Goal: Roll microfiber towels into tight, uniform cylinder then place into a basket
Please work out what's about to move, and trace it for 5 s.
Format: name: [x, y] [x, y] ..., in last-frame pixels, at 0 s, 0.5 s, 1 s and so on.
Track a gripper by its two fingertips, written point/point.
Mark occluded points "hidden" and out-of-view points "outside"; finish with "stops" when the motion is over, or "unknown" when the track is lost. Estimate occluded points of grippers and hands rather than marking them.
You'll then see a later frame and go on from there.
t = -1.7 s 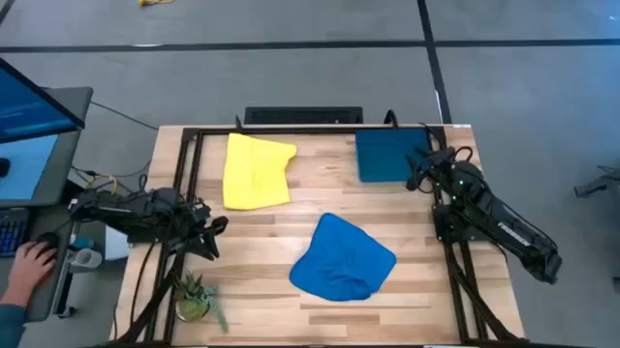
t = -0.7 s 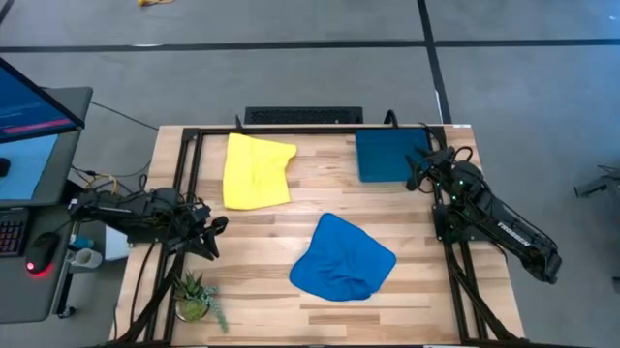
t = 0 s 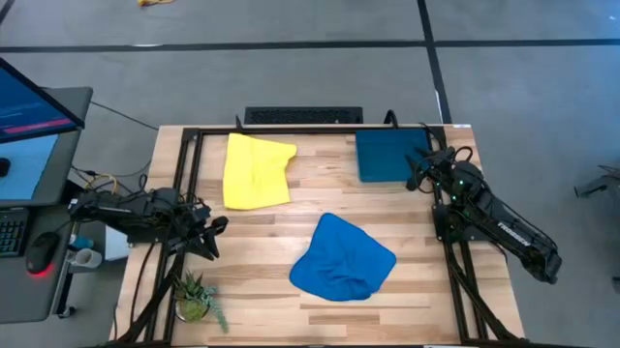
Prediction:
robot's left gripper: [218, 257]/[214, 259] [218, 257]/[214, 259] [218, 257]/[214, 259] [218, 257]/[214, 259] [218, 257]/[214, 259] [219, 256]/[216, 258] [220, 256]/[216, 258] [221, 254]/[217, 257] [235, 236]/[232, 240] [243, 210]/[243, 213] [244, 213]/[243, 217]

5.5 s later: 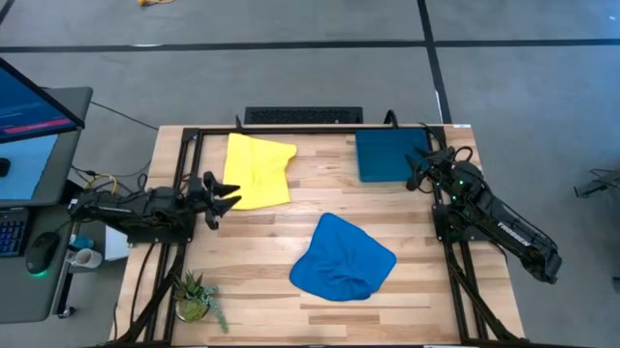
robot's left gripper: [241, 188]/[242, 197] [243, 184]/[245, 195] [267, 192]/[269, 202] [284, 199]/[286, 210] [295, 205]/[298, 215] [309, 209]/[312, 219] [316, 207]/[320, 218] [318, 203]/[322, 213] [327, 210]/[330, 220] [323, 211]/[327, 222] [322, 217]/[322, 218]

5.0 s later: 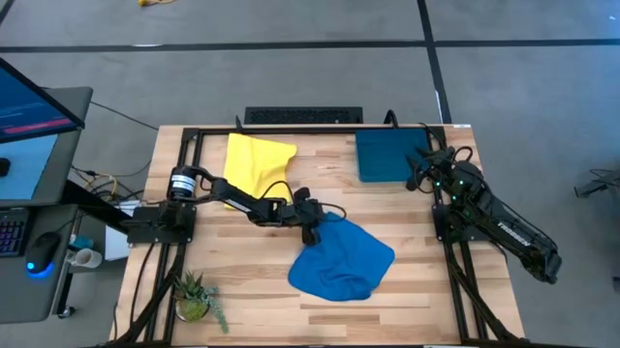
blue microfiber towel: [340, 259] [334, 254] [330, 250] [329, 250] [328, 250] [326, 250] [324, 248] [321, 246] stops
robot's left gripper: [322, 217]/[322, 218] [311, 209]/[311, 209] [304, 204]/[304, 204] [299, 208]/[299, 208] [299, 208]/[299, 208] [297, 208]/[297, 208] [296, 205]/[296, 205] [290, 204]/[290, 204] stops
robot's right gripper: [404, 155]/[414, 148] [404, 155]/[414, 148] [404, 155]/[414, 148] [404, 155]/[414, 148] [404, 155]/[414, 148] [401, 157]/[407, 155] [394, 167]/[396, 162] [384, 181]/[383, 173] [366, 192]/[367, 182] [354, 196]/[359, 186] [344, 204]/[349, 193]

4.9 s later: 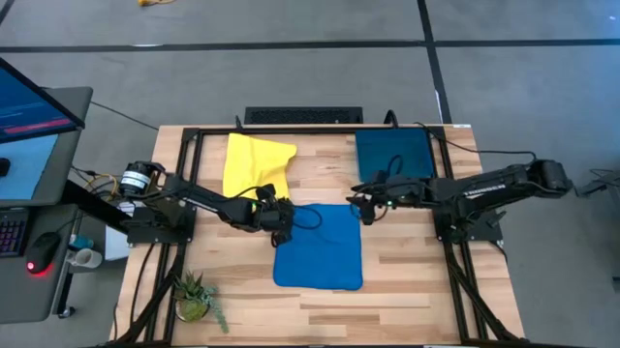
blue microfiber towel: [319, 246] [319, 246] [319, 246] [319, 246] [319, 245] [318, 242] [316, 234] [315, 228] [314, 234] [313, 240] [313, 244]
robot's left gripper: [288, 209]/[288, 209] [288, 209]/[288, 209] [287, 209]/[287, 209] [287, 209]/[287, 209] [287, 208]/[287, 208] [287, 200]/[287, 200] [285, 189]/[285, 189] [286, 192]/[286, 192] [286, 196]/[286, 196] [287, 213]/[287, 213] [286, 228]/[286, 228]
robot's right gripper: [345, 200]/[350, 190] [343, 207]/[349, 197] [347, 214]/[353, 204] [350, 216]/[356, 206] [354, 212]/[355, 209] [353, 208]/[353, 207] [355, 199]/[355, 199] [354, 198]/[354, 197] [353, 211]/[353, 211] [353, 223]/[354, 223] [353, 236]/[353, 236]

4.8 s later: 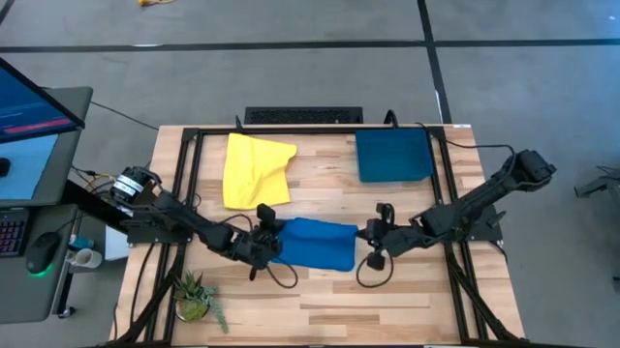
robot's left gripper: [286, 222]/[286, 222] [284, 229]/[284, 229] [283, 236]/[283, 239] [277, 227]/[276, 234] [270, 235]/[272, 243] [278, 222]/[280, 228] [279, 223]/[281, 228] [278, 223]/[280, 229] [281, 225]/[283, 230] stops
robot's right gripper: [354, 235]/[354, 234] [350, 243]/[350, 242] [347, 251]/[347, 251] [350, 258]/[350, 257] stops

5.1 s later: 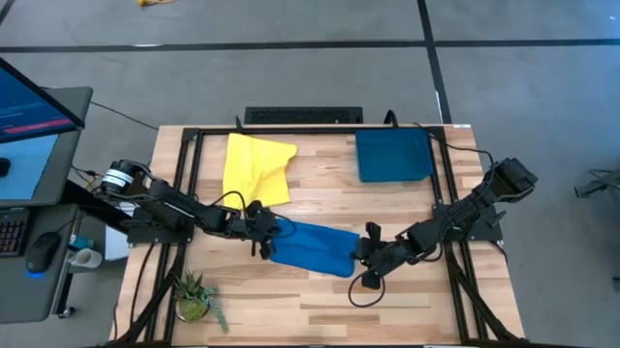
blue microfiber towel: [314, 247] [314, 249] [313, 253] [313, 256] [312, 260] [310, 262] [310, 262] [310, 262] [310, 262] [311, 259] [312, 256]
robot's left gripper: [281, 230]/[281, 231] [285, 242]/[285, 242] [278, 254]/[278, 254] [276, 262]/[276, 262] [273, 276]/[273, 276] [272, 278]/[271, 279] [273, 269]/[270, 277] [284, 251]/[283, 260] [287, 251]/[285, 260] [287, 258]/[286, 266] [288, 266]/[287, 275]
robot's right gripper: [350, 258]/[350, 257] [350, 258]/[350, 258] [351, 267]/[351, 265] [351, 268]/[351, 265] [351, 270]/[351, 261] [348, 264]/[349, 256] [346, 259]/[347, 251] [345, 262]/[346, 254] [339, 266]/[340, 258] [341, 250]/[342, 245] [333, 232]/[335, 227]

